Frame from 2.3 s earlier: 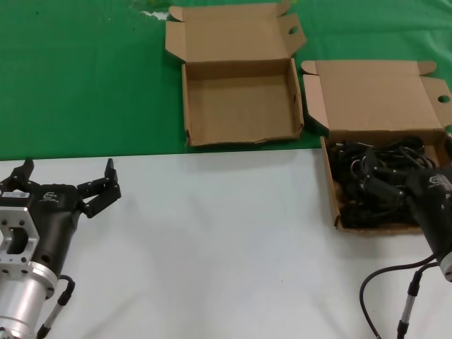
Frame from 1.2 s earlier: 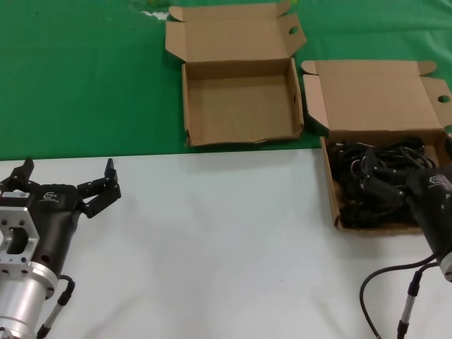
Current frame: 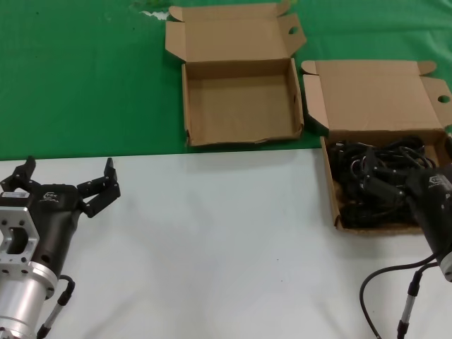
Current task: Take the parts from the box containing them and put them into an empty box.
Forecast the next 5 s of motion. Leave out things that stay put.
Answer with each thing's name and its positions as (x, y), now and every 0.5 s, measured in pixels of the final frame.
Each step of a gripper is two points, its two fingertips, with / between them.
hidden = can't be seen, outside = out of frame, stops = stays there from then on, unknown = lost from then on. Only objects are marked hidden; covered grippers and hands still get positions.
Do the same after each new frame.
robot's left gripper: (32, 158)/(109, 159) (41, 154)/(103, 155) (54, 150)/(93, 151) (68, 148)/(81, 148) (72, 148)/(77, 148) stops
robot's right gripper: (372, 151)/(448, 140) (372, 151)/(448, 140) (369, 152)/(444, 141) (356, 153)/(428, 131) (363, 173)/(412, 115) (406, 199)/(418, 123) (424, 207)/(414, 134) (420, 214)/(406, 146) (411, 203)/(401, 140) (403, 196)/(396, 151) (400, 190)/(396, 166)

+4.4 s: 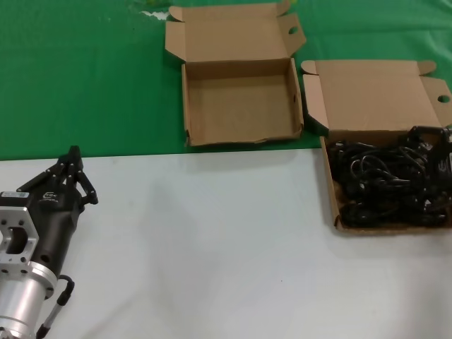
bundled black power cord: (394, 173) (394, 172) (395, 170) (376, 157) (331, 126) (285, 95) (255, 79) (251, 84) (244, 94) (238, 106) (245, 121)
robot's right gripper: (404, 198)/(396, 147) (400, 190)/(397, 165) (398, 182)/(397, 171) (410, 171)/(409, 163) (364, 122)/(363, 113) (288, 94)/(287, 85) (240, 85)/(239, 76) (240, 95)/(239, 88) (236, 100)/(235, 92) (227, 99)/(225, 85) (238, 93)/(237, 57)

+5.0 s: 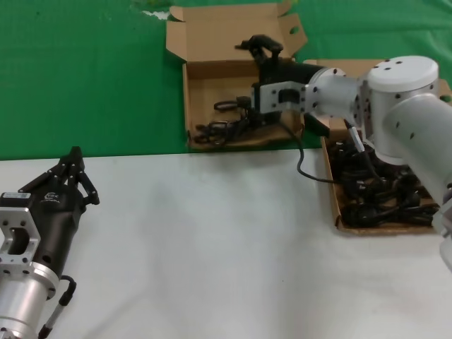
robot's left gripper: (72, 148)/(77, 148) (72, 148)/(77, 148) (72, 148)/(77, 148) (72, 148)/(77, 148) (66, 148)/(83, 148) (50, 151)/(96, 152) (38, 155)/(105, 156) (31, 158)/(109, 159) stops
robot's right gripper: (238, 93)/(237, 57) (255, 77)/(264, 17) (284, 58)/outside (292, 59)/outside (292, 83)/(335, 24) (301, 106)/(355, 58) (319, 125)/(382, 90) (347, 142)/(418, 122) (374, 152)/(449, 143) stops

